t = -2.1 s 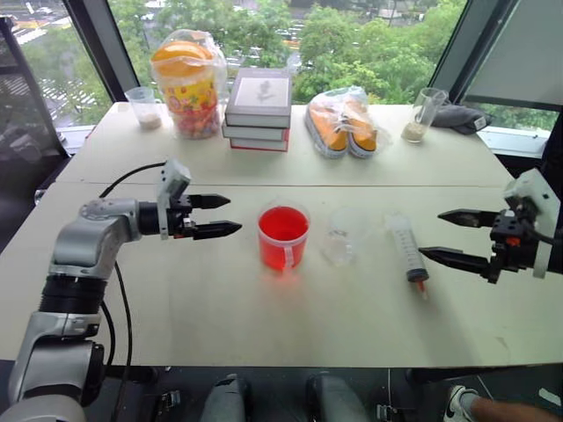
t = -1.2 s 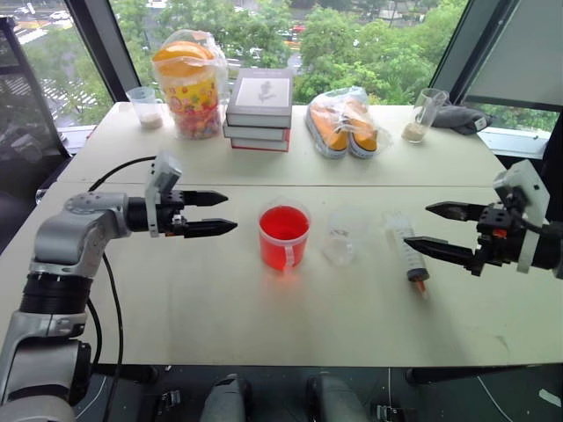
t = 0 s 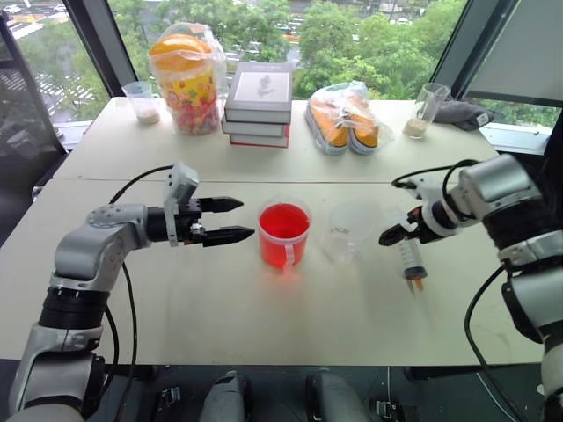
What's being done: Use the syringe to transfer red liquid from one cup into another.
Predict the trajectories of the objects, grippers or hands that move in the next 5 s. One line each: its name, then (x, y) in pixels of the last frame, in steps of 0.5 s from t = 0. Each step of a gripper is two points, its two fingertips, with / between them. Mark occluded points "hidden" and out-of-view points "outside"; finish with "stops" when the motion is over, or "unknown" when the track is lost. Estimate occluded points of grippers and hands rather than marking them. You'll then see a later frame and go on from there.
large clear plastic syringe: (409, 250) (406, 246) (365, 210) (314, 165) (293, 176) (289, 179) (287, 186) (287, 186) (287, 186) (291, 182) (293, 179)
left gripper: (245, 204)/(255, 231) (243, 200)/(255, 228) (241, 192)/(252, 220) (239, 183)/(249, 211) (252, 165)/(261, 195) (277, 149)/(286, 184) (281, 136)/(284, 172) (288, 144)/(291, 168) (298, 153)/(300, 161) (304, 147)/(306, 151) (306, 138)/(307, 143)
right gripper: (384, 234)/(379, 243) (396, 225)/(387, 244) (362, 194)/(346, 211) (318, 155)/(295, 170) (297, 168)/(275, 182) (294, 171)/(272, 189) (291, 178)/(269, 193) (291, 180)/(270, 195) (290, 180)/(269, 196) (294, 176)/(272, 191) (297, 173)/(275, 187)

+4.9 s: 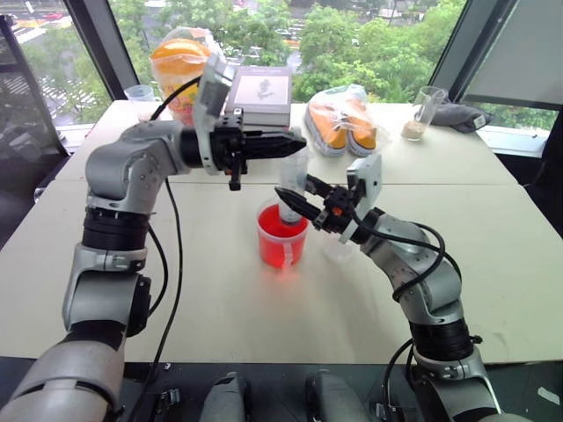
large clear plastic syringe: (293, 179) (294, 177) (294, 176) (291, 175) (287, 164) (333, 92) (369, 151) (362, 168) (361, 167) (359, 167) (355, 173)
left gripper: (305, 140)/(307, 144) (307, 133)/(309, 137) (307, 130)/(309, 134) (304, 127)/(306, 134) (271, 128)/(278, 164) (263, 133)/(273, 166) (291, 127)/(299, 162) (348, 83)/(363, 114) (369, 103)/(381, 137) (383, 108)/(387, 120) (375, 120)/(380, 132)
right gripper: (296, 173)/(274, 187) (297, 173)/(275, 187) (297, 175)/(275, 189) (294, 176)/(272, 191) (290, 164)/(269, 180) (335, 100)/(305, 116) (369, 150)/(345, 164) (365, 164)/(341, 178) (362, 164)/(339, 178) (361, 164)/(337, 178) (357, 167)/(334, 182)

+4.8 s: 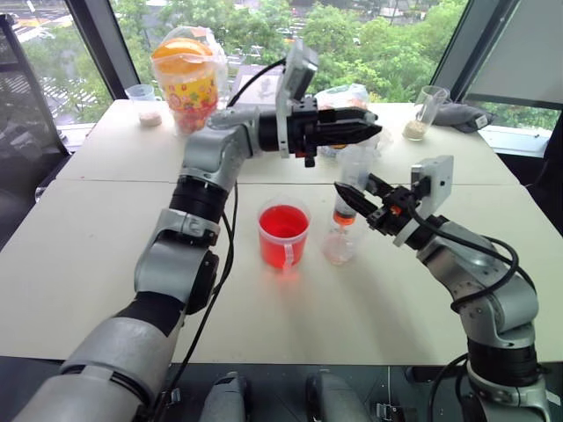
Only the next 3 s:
large clear plastic syringe: (355, 171) (355, 178) (363, 164) (399, 122) (418, 157) (415, 221) (412, 245)
left gripper: (378, 116)/(383, 128) (371, 125)/(376, 138) (366, 118)/(376, 137) (305, 147)/(317, 172) (270, 173)/(282, 202) (268, 183)/(281, 213) (259, 191)/(273, 220)
right gripper: (357, 168)/(334, 183) (356, 166)/(333, 181) (367, 154)/(343, 168) (400, 115)/(379, 124) (411, 150)/(400, 157) (399, 208)/(393, 216) (406, 211)/(400, 217)

